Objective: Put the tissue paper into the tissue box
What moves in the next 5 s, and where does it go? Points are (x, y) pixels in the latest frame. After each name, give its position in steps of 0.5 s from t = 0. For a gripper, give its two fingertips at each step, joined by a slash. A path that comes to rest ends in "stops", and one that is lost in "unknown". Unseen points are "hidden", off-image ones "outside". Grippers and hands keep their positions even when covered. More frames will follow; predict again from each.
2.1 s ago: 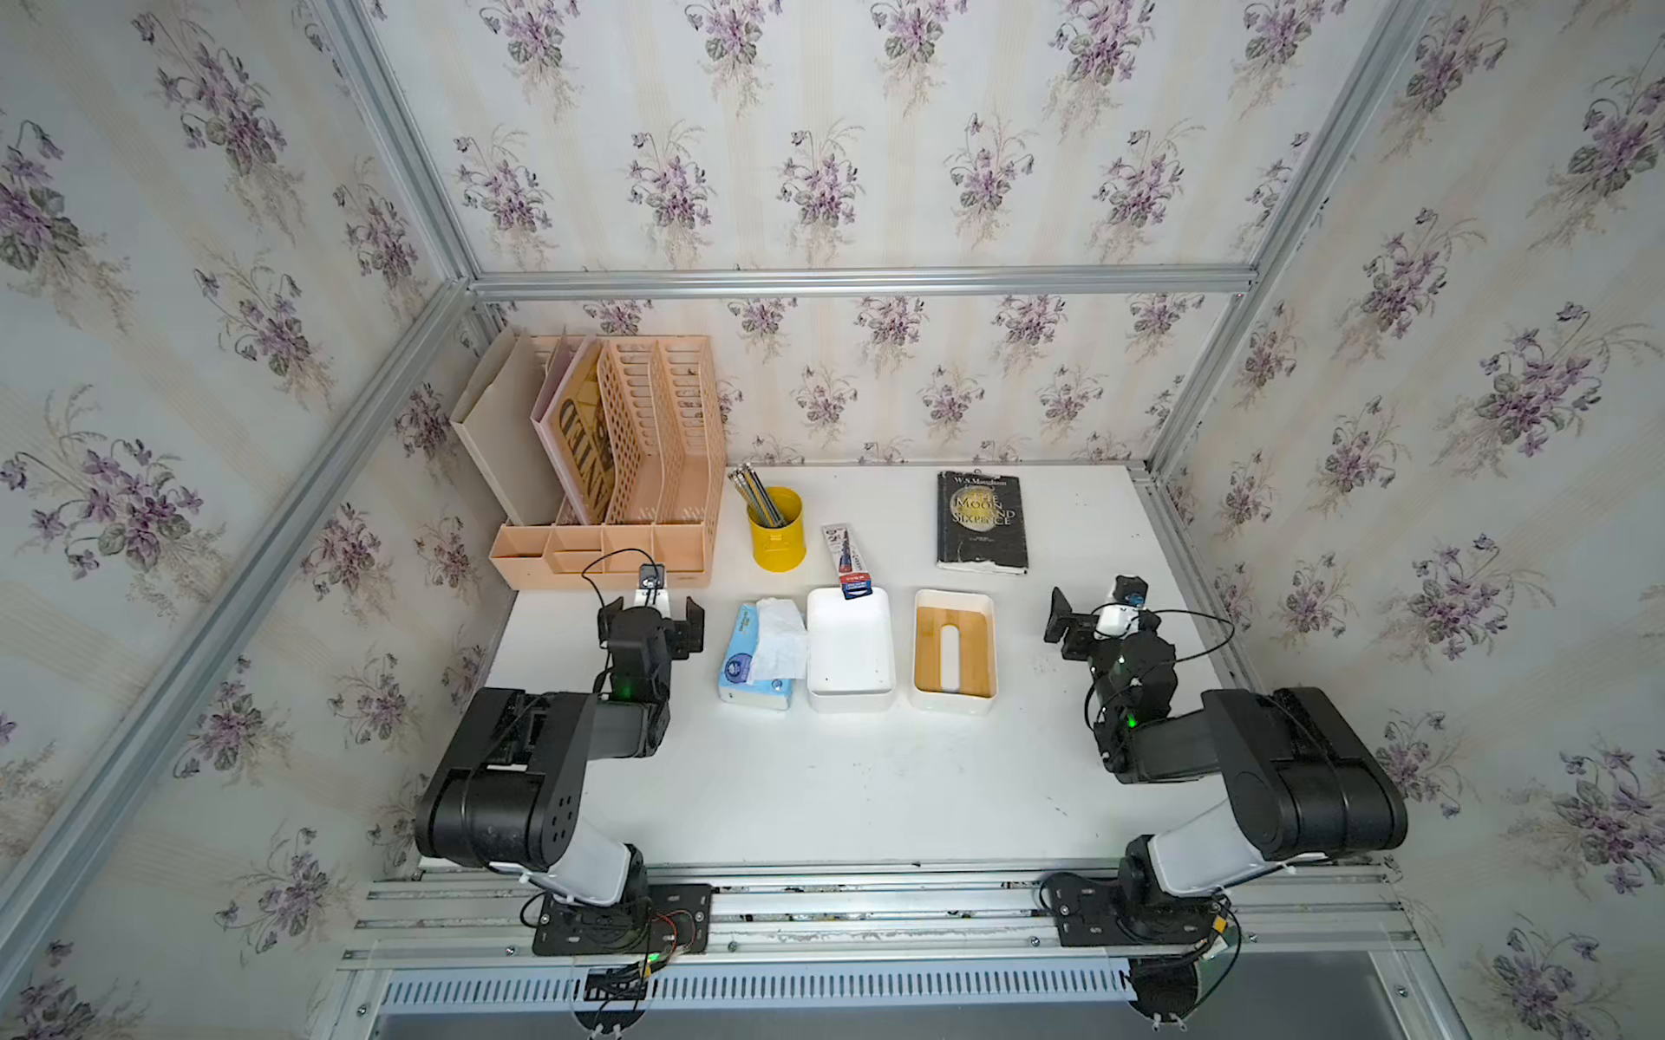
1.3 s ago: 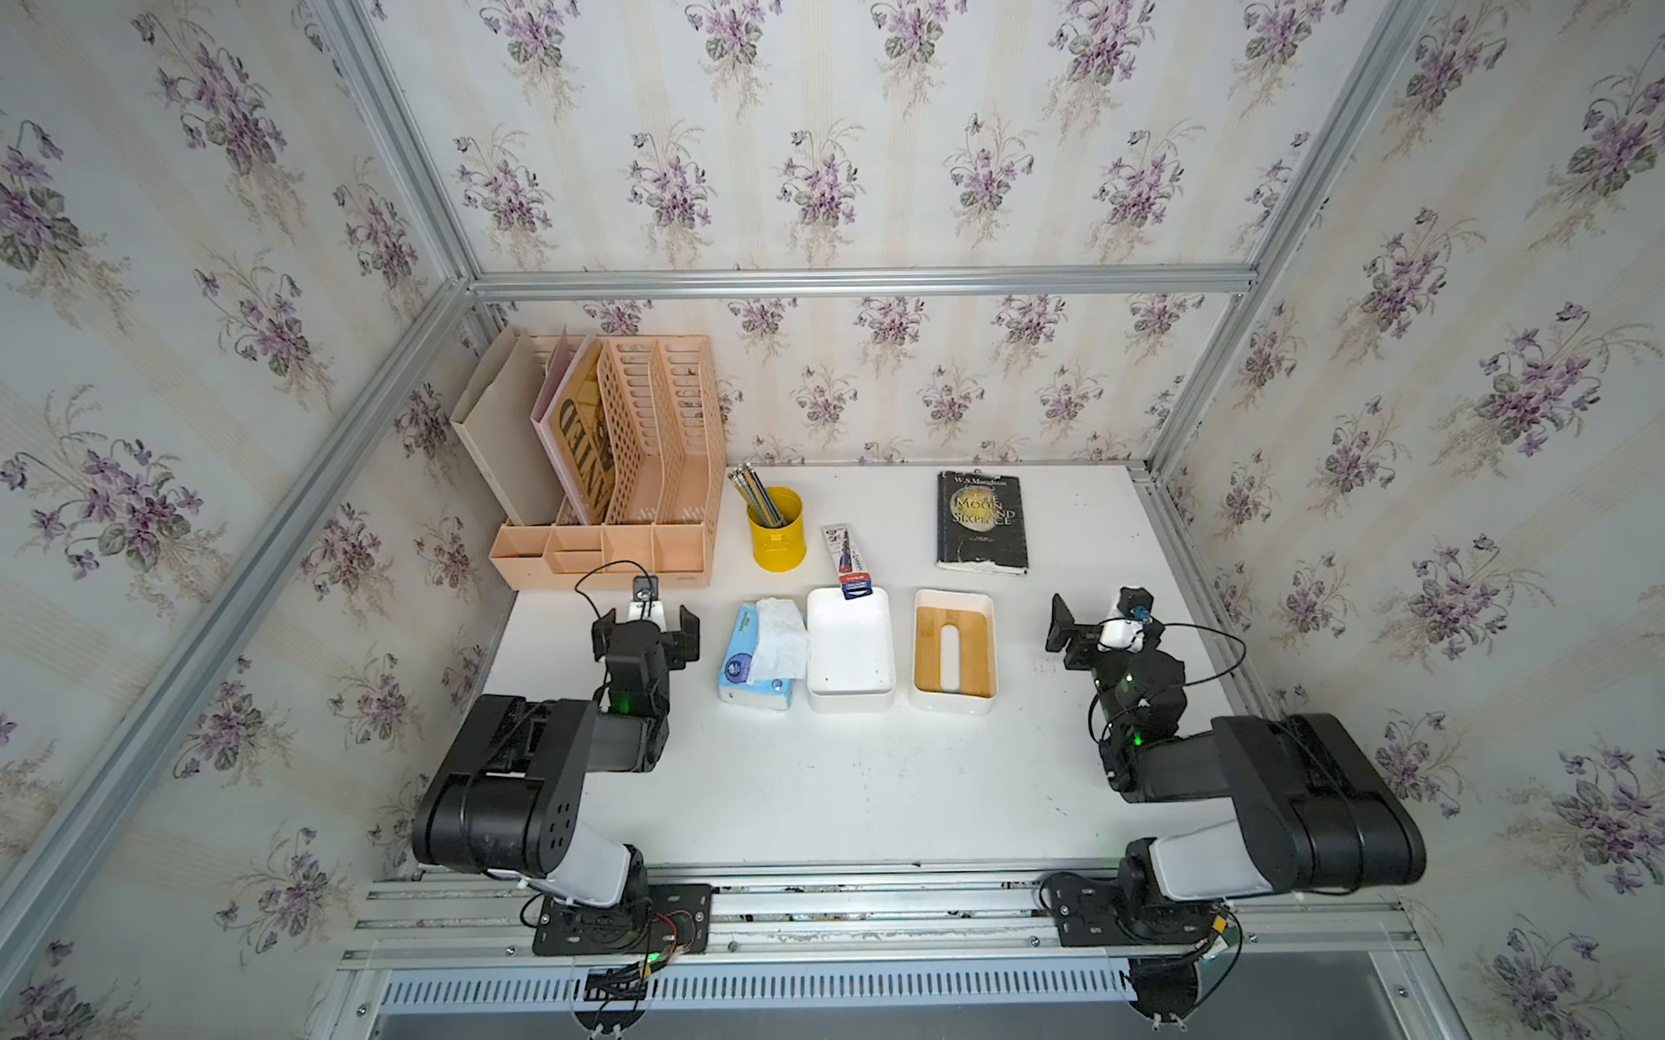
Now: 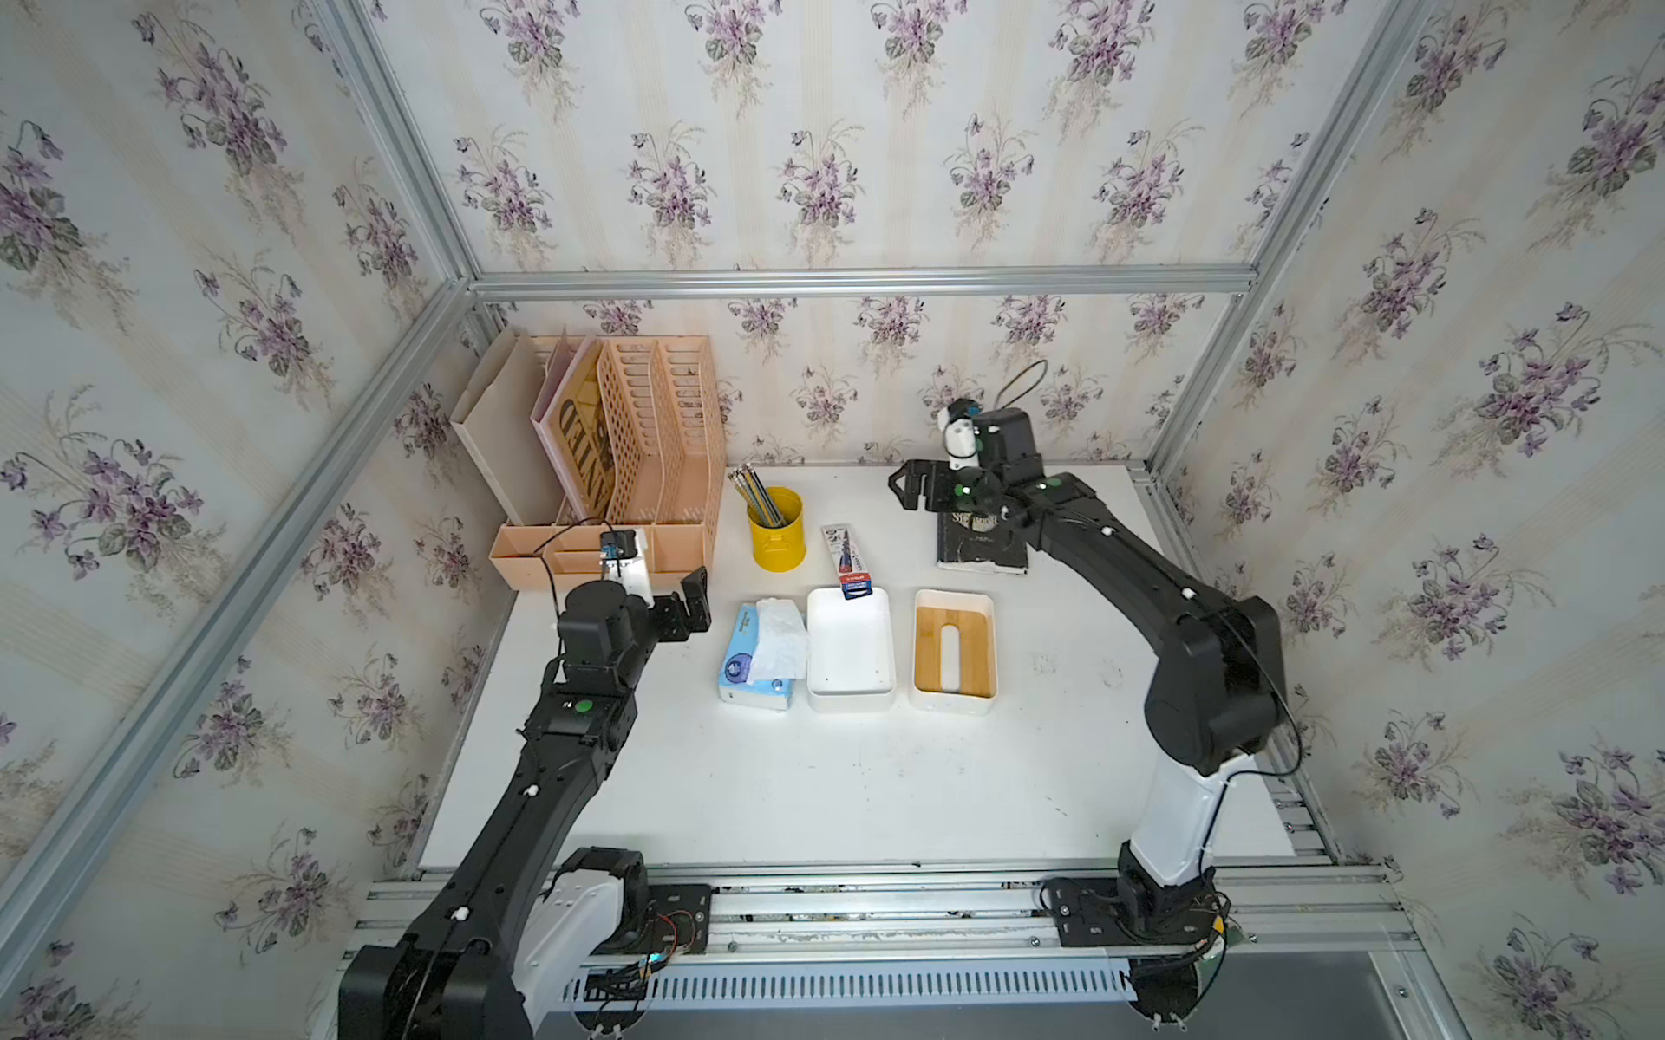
red and blue pencil pack: (848, 562) (848, 562) (848, 562) (848, 562) (843, 559) (884, 542) (926, 524) (968, 507) (994, 502) stops
robot's left gripper: (636, 575)/(702, 571) (654, 577)/(712, 575) (656, 581)/(714, 580) (656, 583)/(715, 581) (656, 585)/(715, 583) (657, 584)/(716, 583) (657, 585)/(716, 584) (660, 586)/(718, 585) (665, 587)/(722, 586) (668, 587)/(724, 586) (679, 588)/(734, 587)
robot's right gripper: (892, 481)/(943, 483) (831, 541)/(881, 529) (821, 575)/(867, 559) (831, 582)/(871, 568) (837, 579)/(867, 568) (845, 560)/(871, 552) (898, 525)/(926, 519) (964, 514)/(993, 513) (987, 513)/(1015, 514) stops

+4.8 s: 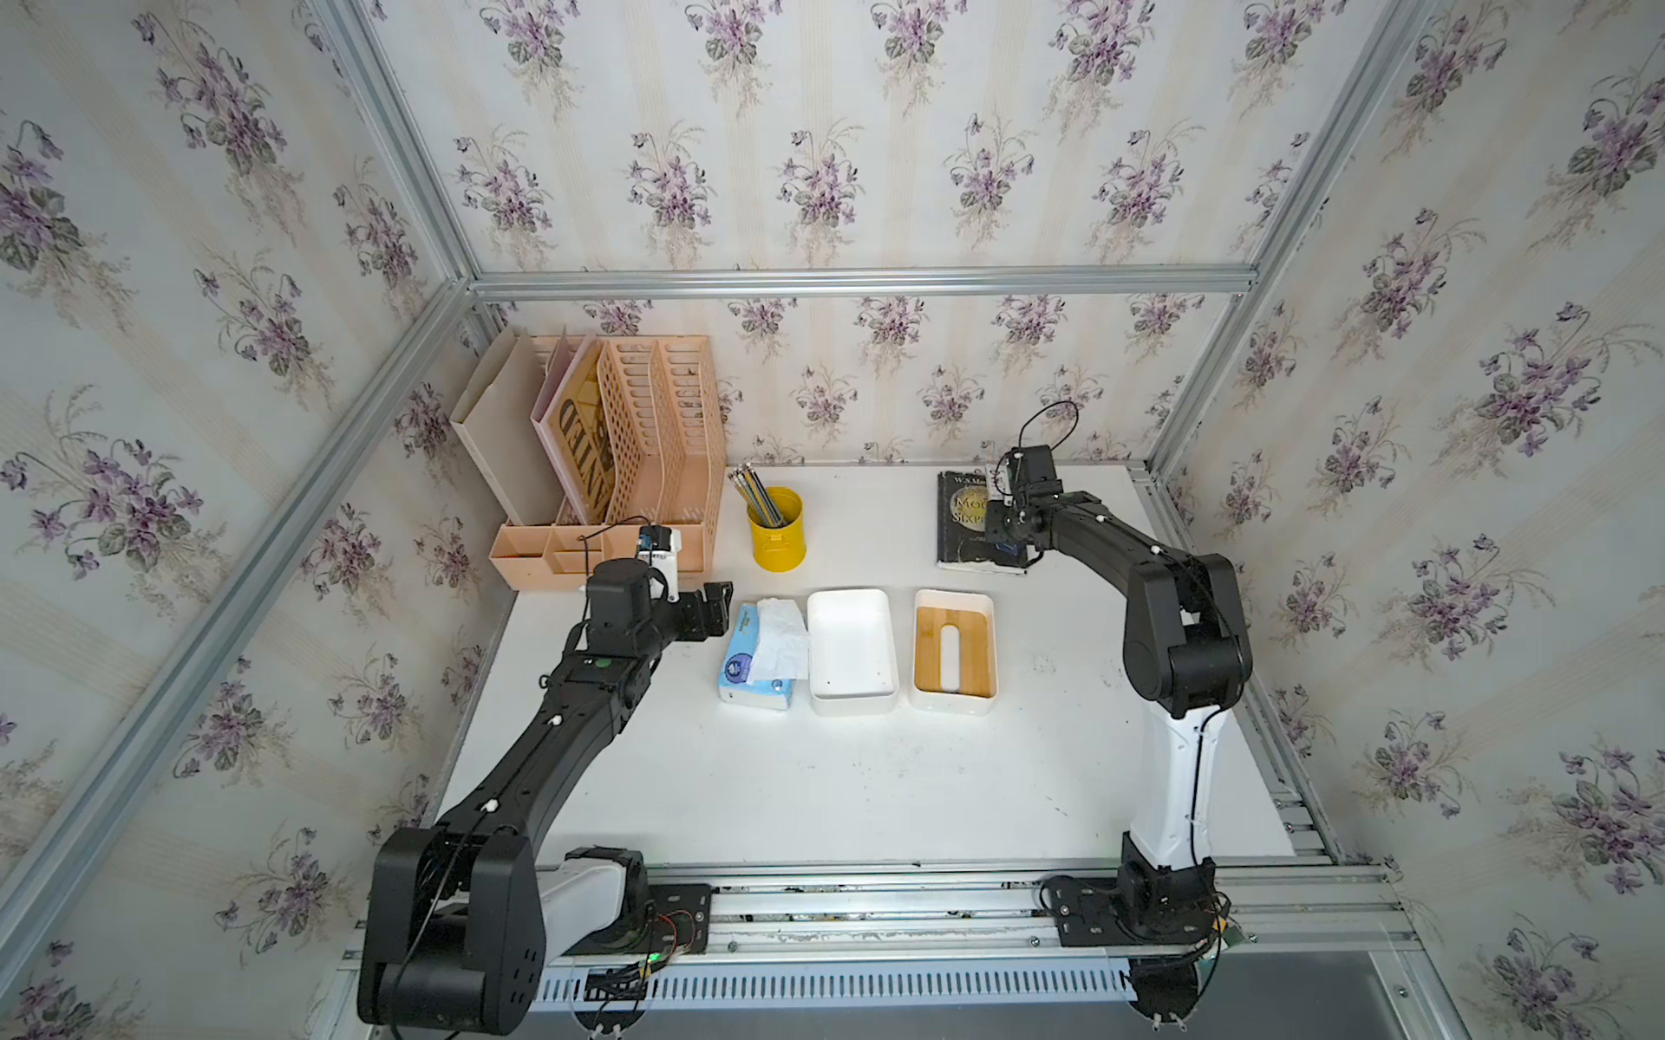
robot's left gripper: (676, 587)/(731, 587) (683, 587)/(737, 587) (685, 586)/(739, 587) (680, 587)/(735, 587) (666, 617)/(724, 614) (685, 642)/(731, 638) (706, 633)/(744, 629) (716, 640)/(747, 636) (724, 642)/(741, 640) (731, 642)/(733, 641) (721, 620)/(723, 620)
robot's right gripper: (993, 523)/(1020, 524) (995, 522)/(1021, 523) (987, 522)/(1025, 525) (979, 507)/(1022, 508) (945, 521)/(984, 516) (935, 546)/(971, 541) (912, 553)/(945, 548) (892, 552)/(925, 546) stops

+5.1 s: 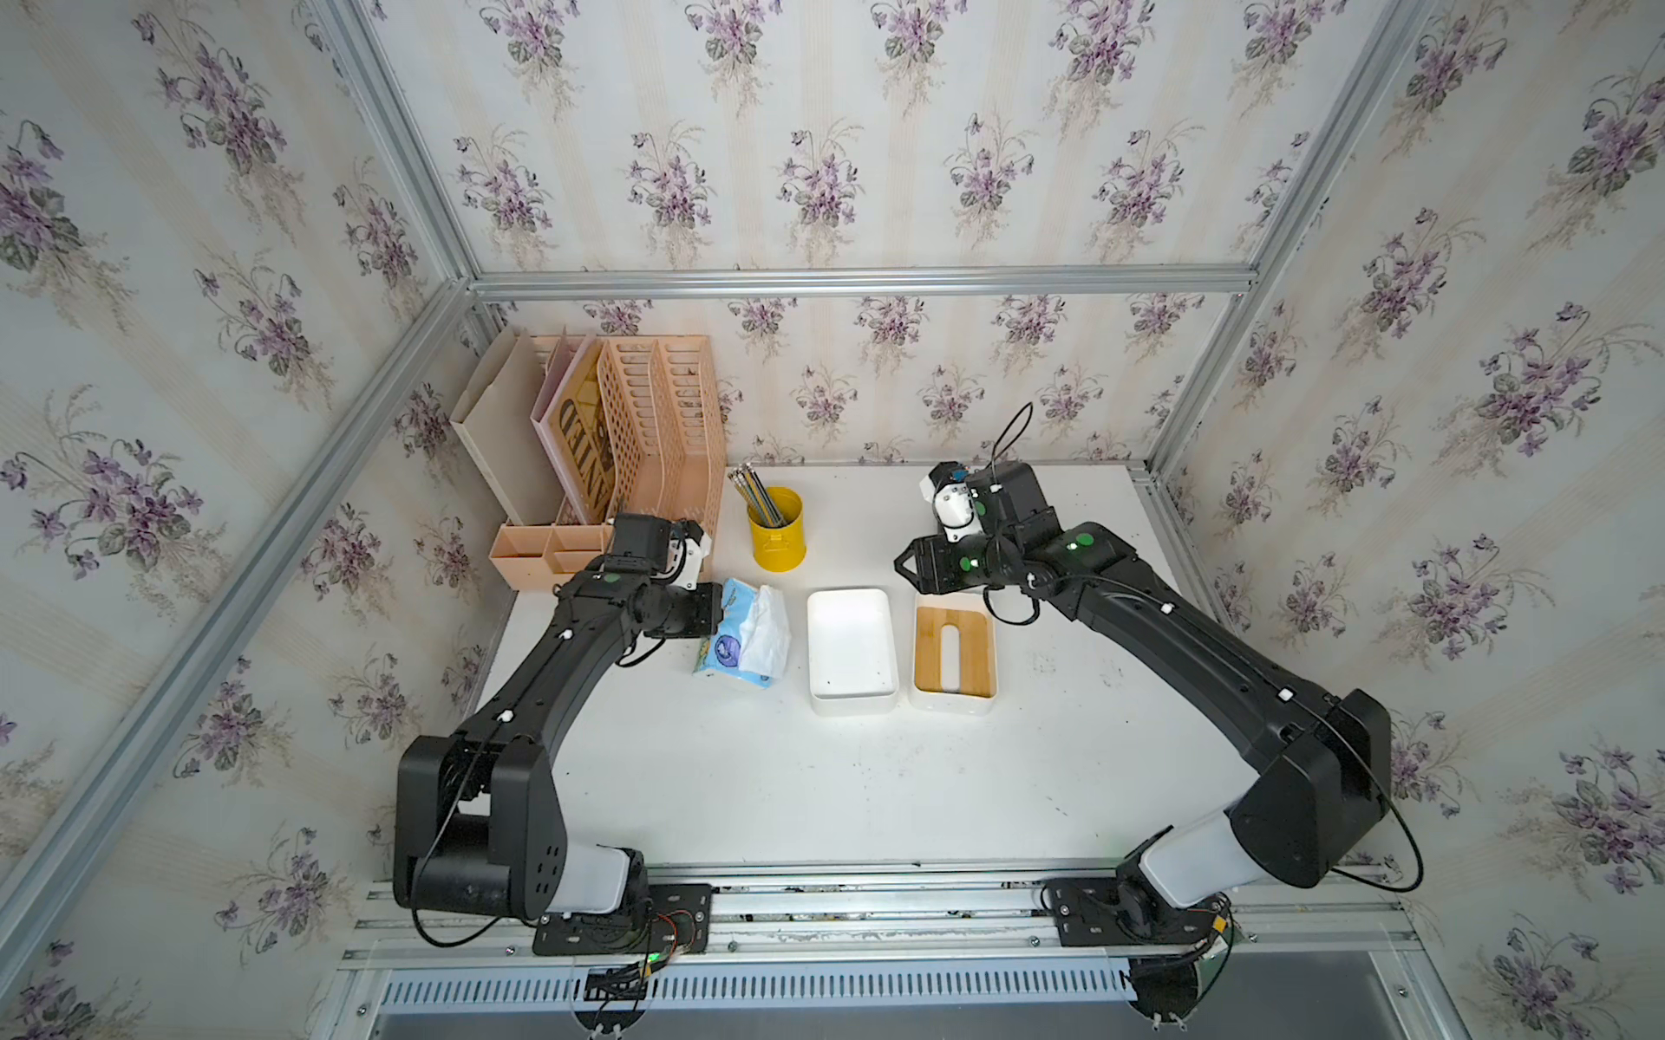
blue tissue pack: (744, 634) (767, 606) (817, 593) (847, 601) (855, 614) (856, 627) (858, 640) stops
robot's left gripper: (720, 616)/(722, 615) (736, 589)/(738, 588) (792, 576)/(794, 576) (824, 583)/(826, 583) (832, 605)/(834, 605) (844, 614)/(846, 614) (819, 617)/(846, 616) (786, 588)/(820, 586) (767, 596)/(800, 594) stops
robot's right gripper: (896, 565)/(928, 558) (895, 566)/(926, 559) (897, 566)/(928, 560) (901, 570)/(932, 563) (901, 568)/(933, 560) (902, 575)/(933, 568) (903, 583)/(934, 575) (898, 610)/(929, 602) (875, 631)/(905, 621) (844, 632)/(872, 623) (827, 629)/(855, 621)

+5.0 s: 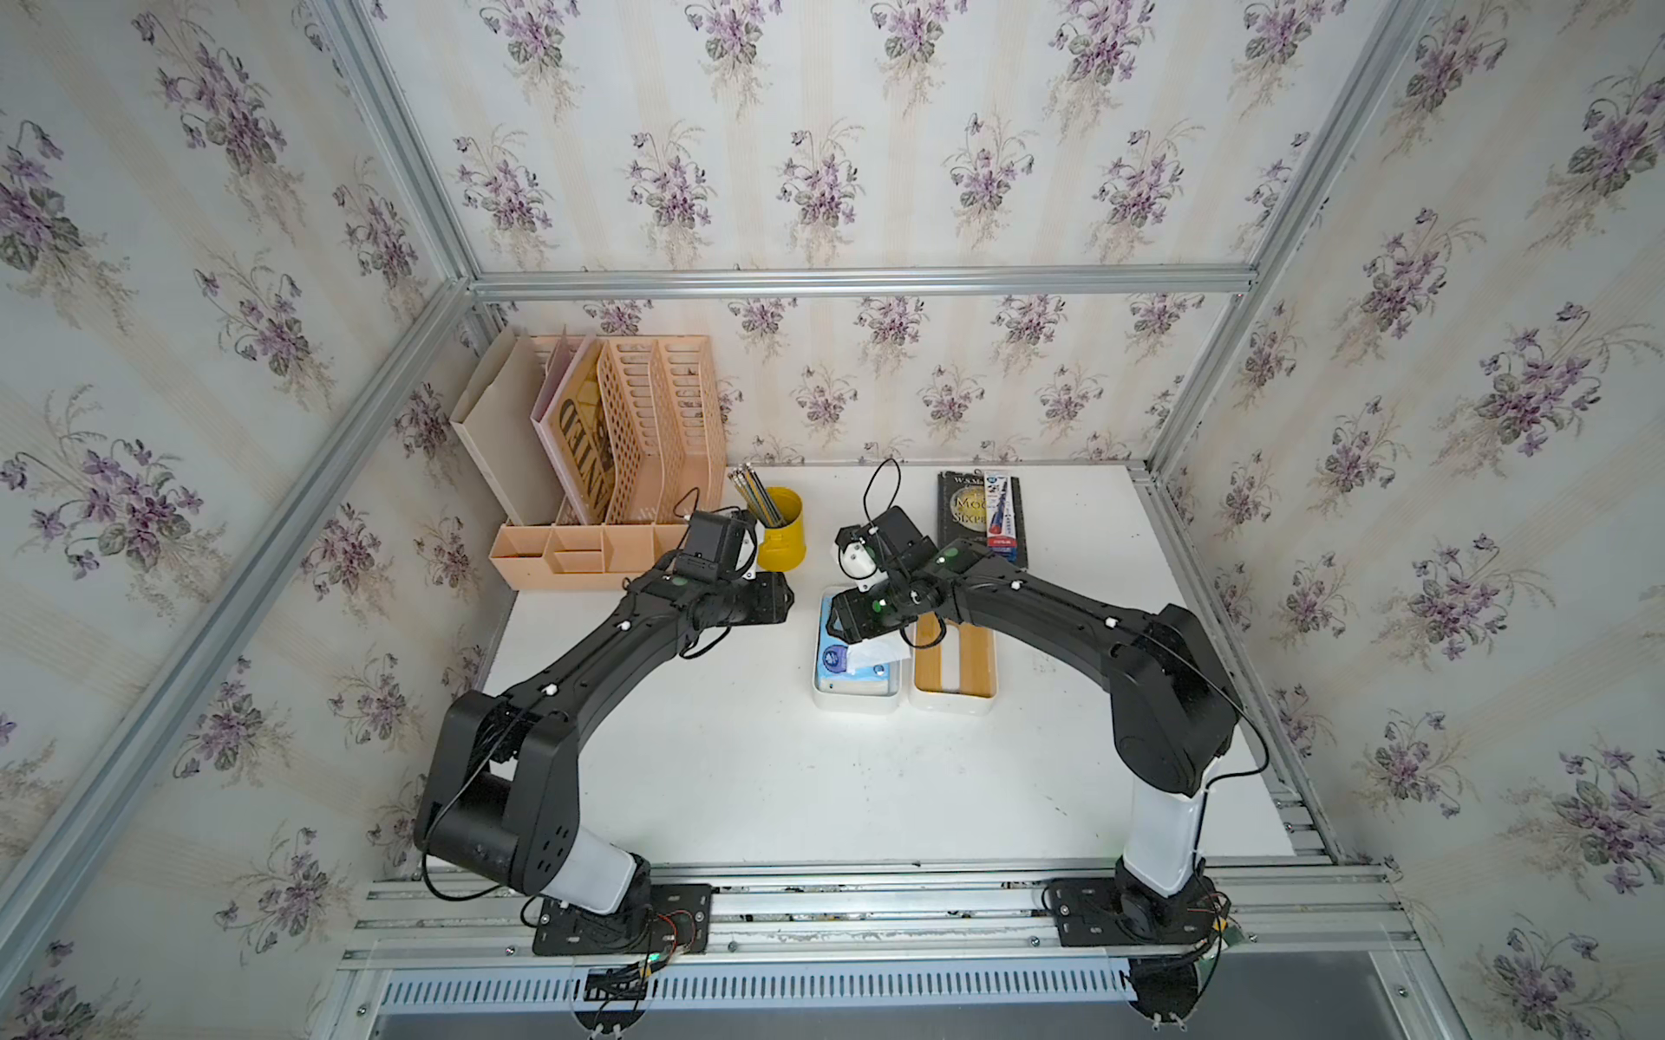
slotted wood-topped lid: (952, 650) (952, 650) (952, 650) (952, 650) (952, 650) (952, 650) (955, 650) (974, 660) (978, 643) (980, 642) (943, 591)
robot's right gripper: (829, 629)/(856, 620) (821, 639)/(847, 631) (837, 646)/(865, 638) (841, 604)/(875, 595) (921, 617)/(957, 610) (905, 613)/(934, 608) (911, 623)/(937, 617) (926, 651)/(945, 647) (933, 627)/(934, 626) (936, 631)/(938, 631) (912, 561)/(915, 561)

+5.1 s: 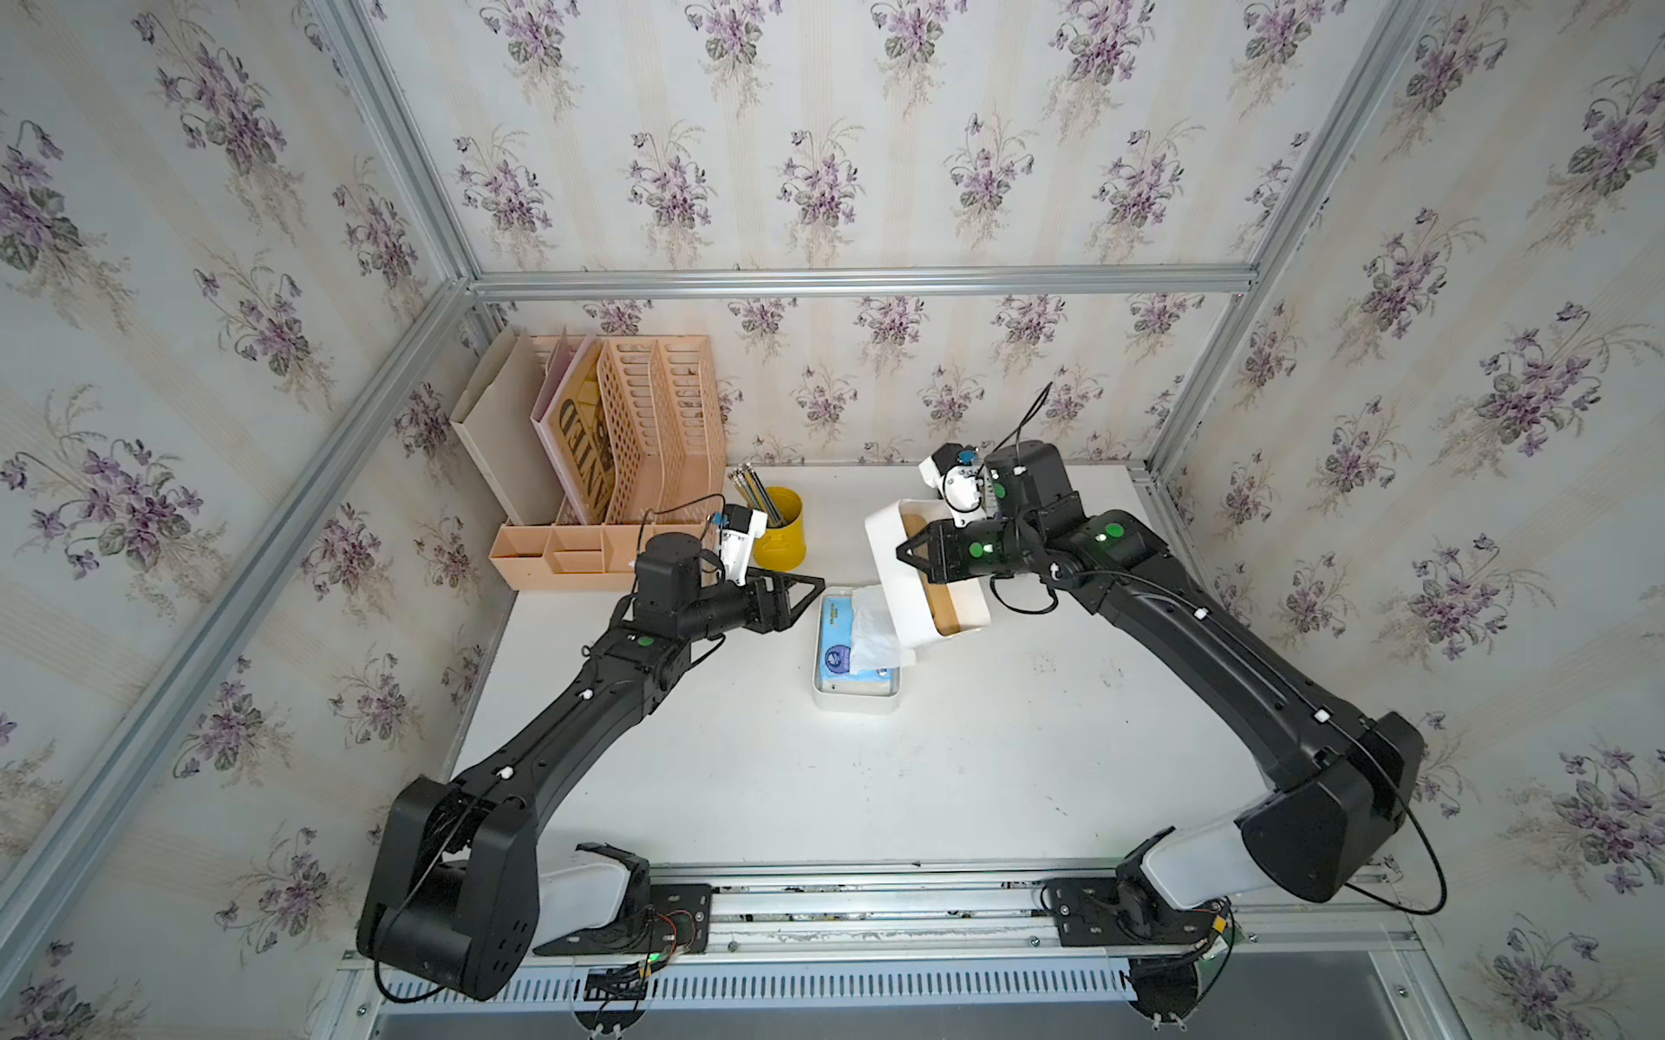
slotted wood-topped lid: (929, 572) (878, 562) (867, 561) (864, 564) (864, 564) (864, 563) (866, 567) (865, 582) (858, 601) (863, 606) (859, 620)
robot's left gripper: (794, 579)/(823, 584) (816, 556)/(837, 570) (830, 538)/(833, 552) (834, 541)/(839, 558) (843, 548)/(850, 563) (844, 550)/(850, 563) (844, 553)/(849, 562) (822, 551)/(841, 554) (811, 599)/(839, 599) (822, 595)/(853, 597) (820, 605)/(851, 607)
robot's right gripper: (898, 553)/(900, 552) (873, 537)/(873, 537) (870, 531)/(870, 531) (867, 536)/(867, 536) (869, 538)/(869, 538) (869, 540)/(868, 540) (872, 542)/(868, 540) (915, 528)/(925, 522) (944, 557)/(980, 553) (965, 571)/(1005, 565) (967, 570)/(1005, 563)

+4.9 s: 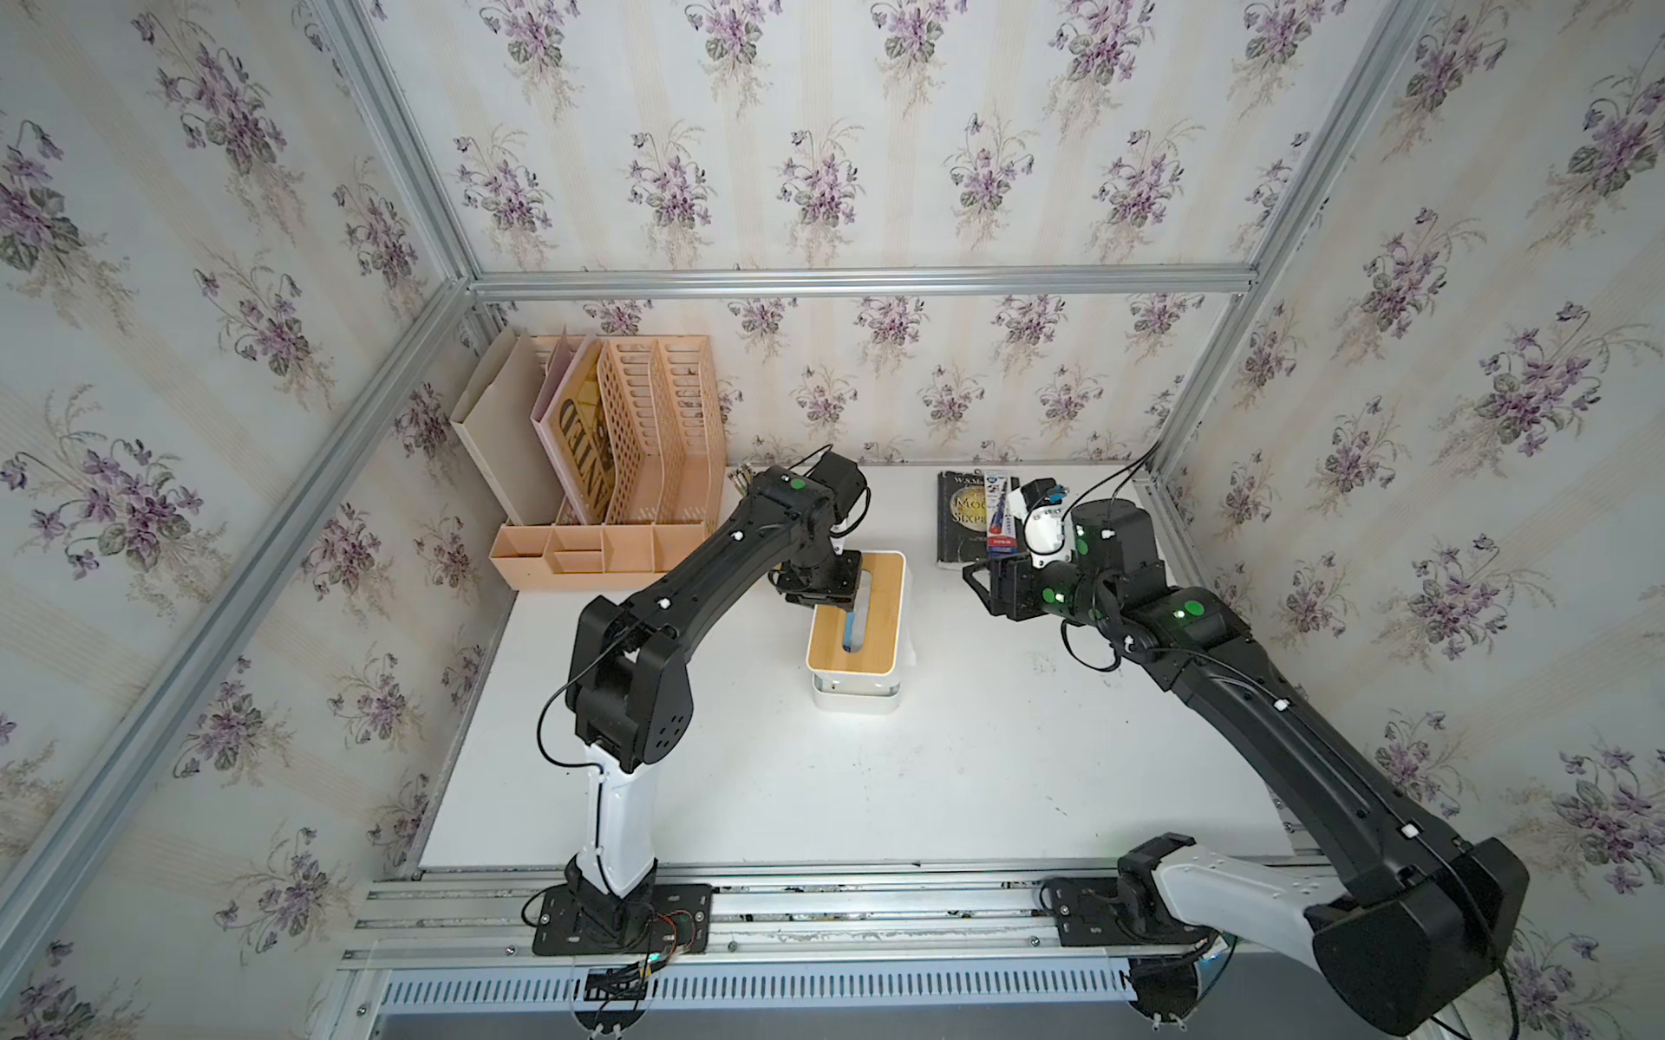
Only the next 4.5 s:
slotted wood-topped lid: (858, 619) (861, 624) (853, 634) (848, 642) (847, 641) (845, 640) stops

